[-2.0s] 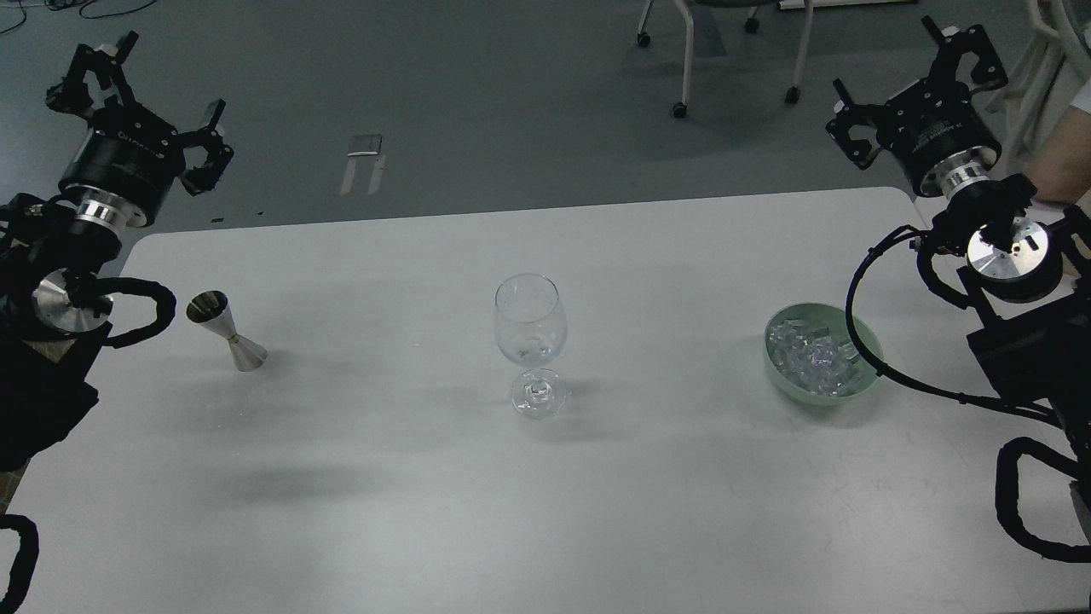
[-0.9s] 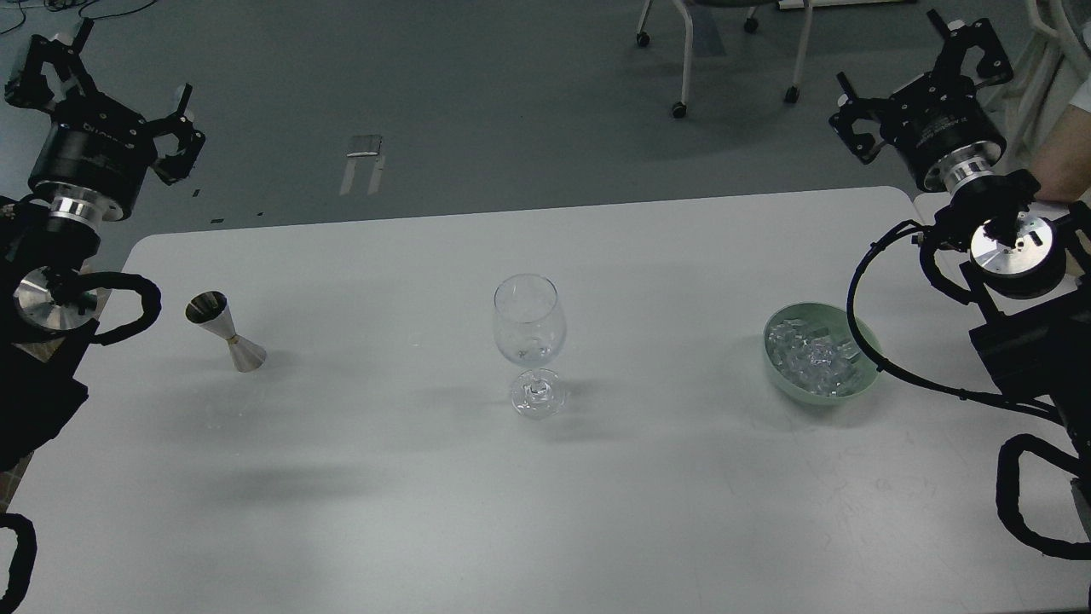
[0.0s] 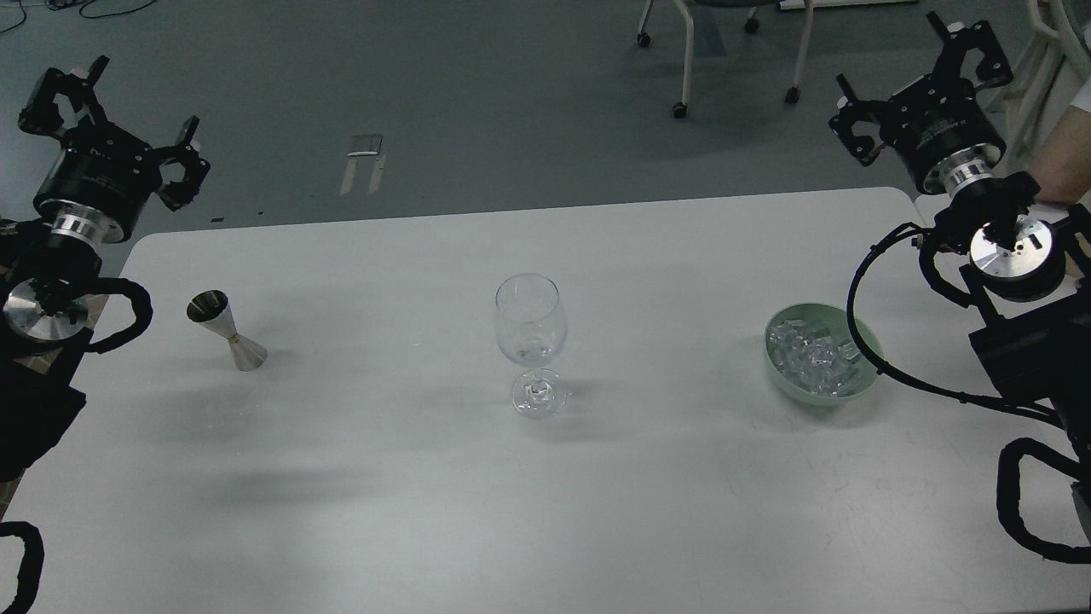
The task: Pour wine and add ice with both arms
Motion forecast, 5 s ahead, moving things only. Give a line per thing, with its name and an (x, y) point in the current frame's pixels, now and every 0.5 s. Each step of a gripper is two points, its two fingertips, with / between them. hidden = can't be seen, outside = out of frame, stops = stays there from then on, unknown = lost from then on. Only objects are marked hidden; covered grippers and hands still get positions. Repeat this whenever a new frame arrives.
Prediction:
robot's left gripper: (101, 60)/(186, 114) (58, 134)/(148, 187) (57, 265)/(149, 311) (134, 375)/(217, 416) (157, 351)/(242, 382) (158, 336)/(228, 358) (174, 354)/(239, 365) (191, 345)/(256, 350) (192, 341)/(257, 344) stops
robot's right gripper: (927, 24)/(844, 80) (932, 48)/(850, 102) (911, 54)/(831, 107) (916, 70)/(837, 121) (916, 85)/(838, 135) (919, 112)/(843, 160) (937, 120)/(860, 169) (935, 112)/(858, 161) stops

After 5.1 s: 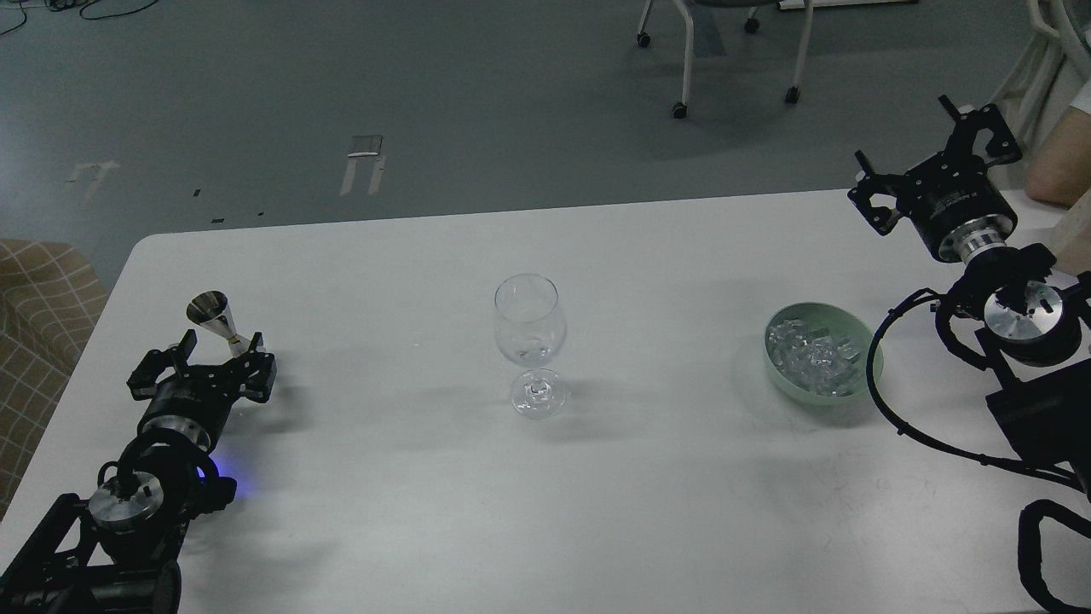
steel jigger: (227, 331) (227, 331) (227, 331) (227, 331) (230, 329) (238, 316) (247, 297) (297, 271) (352, 263) (407, 232) (442, 235)
robot's left gripper: (194, 334)/(254, 335) (203, 329)/(263, 330) (206, 323)/(252, 324) (208, 319)/(253, 320) (229, 313)/(243, 313) (234, 309)/(247, 309) (246, 280)/(256, 281) (296, 252)/(306, 255) (354, 246)/(364, 251) (417, 208)/(426, 214) (463, 221)/(471, 229)
robot's right gripper: (940, 104)/(862, 154) (940, 99)/(862, 149) (937, 101)/(859, 151) (939, 98)/(862, 149) (938, 96)/(861, 147) (939, 95)/(861, 146) (937, 95)/(860, 146) (953, 99)/(875, 150) (961, 98)/(882, 150) (958, 104)/(880, 155) (952, 106)/(875, 157)

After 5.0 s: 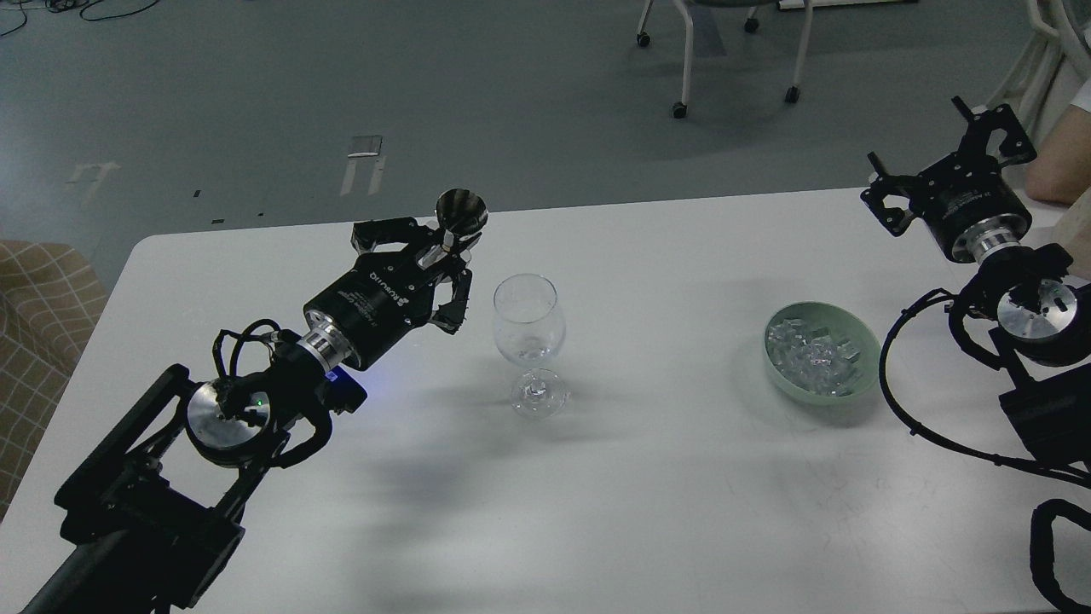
steel jigger: (443, 235) (447, 241) (456, 243) (467, 249) (475, 253) (480, 252) (475, 245) (473, 241) (471, 223) (470, 206) (468, 201)
robot's left gripper: (463, 222)/(471, 229) (466, 222)/(474, 231) (476, 219)/(483, 228) (486, 231)/(492, 241) (490, 232)/(495, 242) (496, 227)/(500, 237) (494, 223)/(497, 234) (491, 221)/(494, 231) (482, 201)/(483, 211) (490, 180)/(489, 189) (487, 179)/(485, 187)

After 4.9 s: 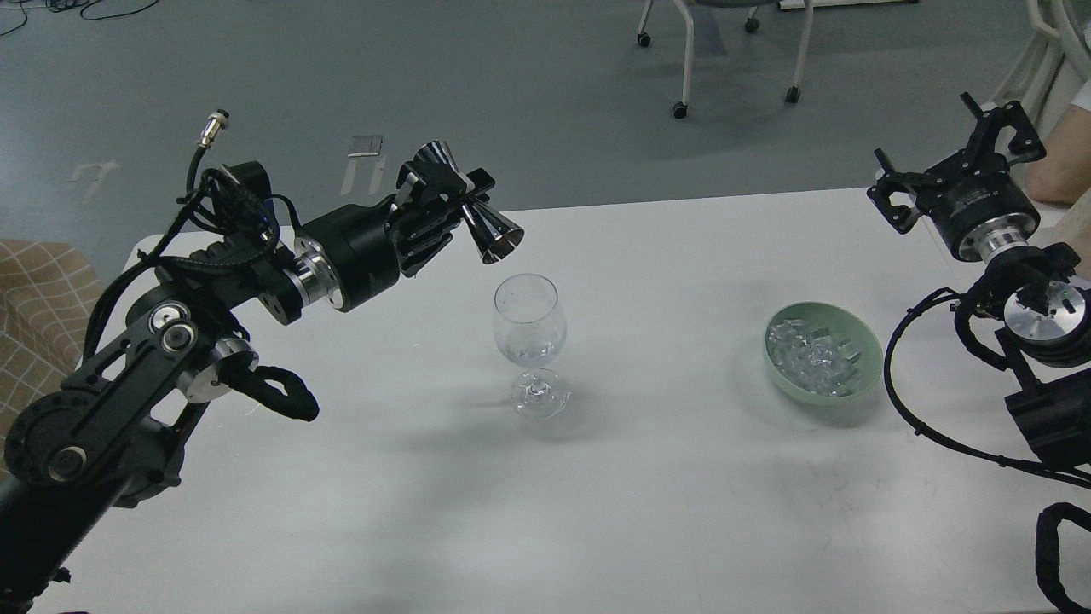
steel jigger: (467, 201) (477, 201) (465, 177) (371, 128) (270, 170) (251, 245) (253, 268) (256, 290) (257, 309) stops
robot's left gripper: (487, 180)/(484, 187) (500, 179)/(496, 186) (498, 162)/(494, 170) (394, 100)/(402, 115) (280, 146)/(293, 156) (249, 236)/(263, 241) (242, 283)/(256, 287) (251, 292)/(266, 296) (249, 294)/(271, 300) (246, 297)/(275, 305) (231, 286)/(294, 304)
robot's right gripper: (961, 103)/(882, 153) (963, 99)/(883, 150) (972, 97)/(890, 147) (973, 98)/(891, 148) (973, 112)/(892, 161) (1012, 120)/(930, 171) (1024, 135)/(943, 186) stops

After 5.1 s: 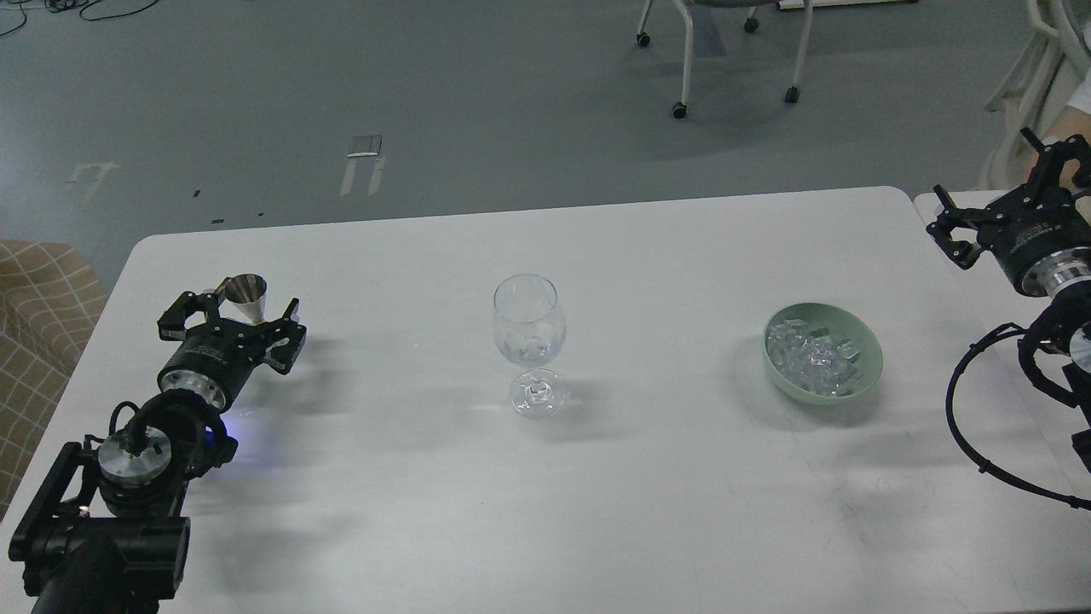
robot's left gripper: (229, 283)/(292, 302) (187, 238)/(257, 262) (126, 82)/(215, 124) (232, 54)/(297, 113) (226, 101)/(277, 158) (226, 37)/(282, 99) (228, 28)/(291, 91) (234, 14)/(298, 79) outside/(260, 37) outside/(266, 59) (211, 22)/(283, 82)
robot's right gripper: (1022, 137)/(941, 189) (1026, 138)/(945, 190) (1015, 94)/(930, 150) outside/(909, 62) outside/(819, 10) outside/(802, 3) outside/(796, 14) outside/(813, 74) (843, 13)/(861, 73) (817, 193)/(876, 187) (847, 318)/(877, 310)

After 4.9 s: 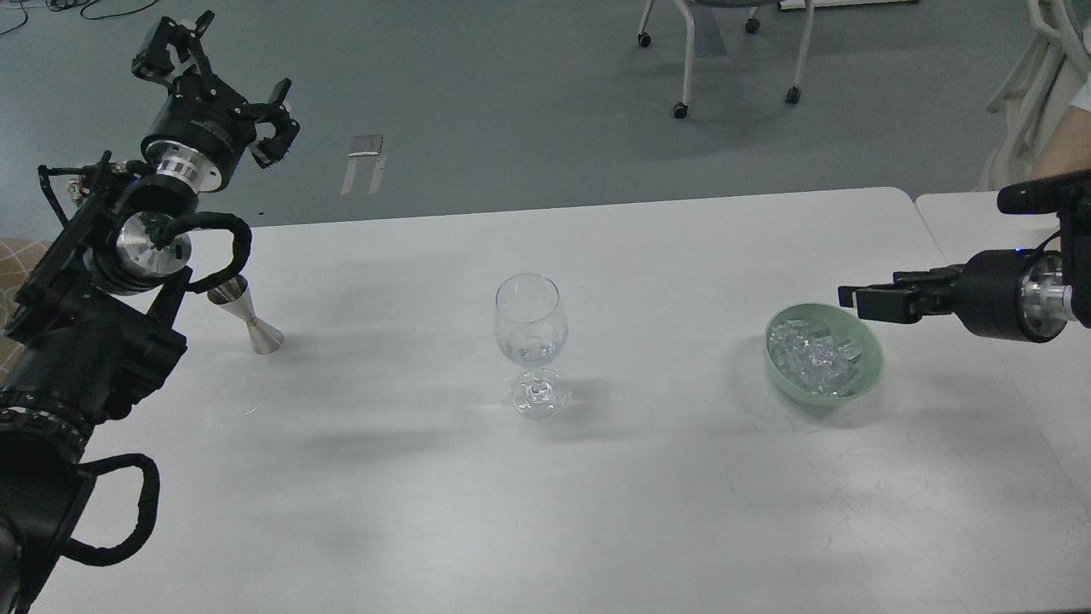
clear ice cube: (815, 355) (815, 355) (815, 355) (815, 355) (815, 355) (815, 356) (818, 353) (796, 258) (597, 197) (525, 233) (520, 250)
robot's left gripper: (209, 17)/(282, 78) (214, 41)/(284, 99) (218, 66)/(286, 122) (218, 68)/(287, 124) (212, 66)/(281, 122) stops
robot's right gripper: (847, 300)/(879, 292) (815, 341)/(845, 332) (823, 346)/(851, 339) (792, 350)/(818, 343) (795, 362)/(822, 355) (806, 369)/(820, 365) (811, 366)/(820, 363) (789, 273)/(798, 271) (593, 208)/(603, 206) (510, 253)/(520, 250) (503, 265)/(529, 260)

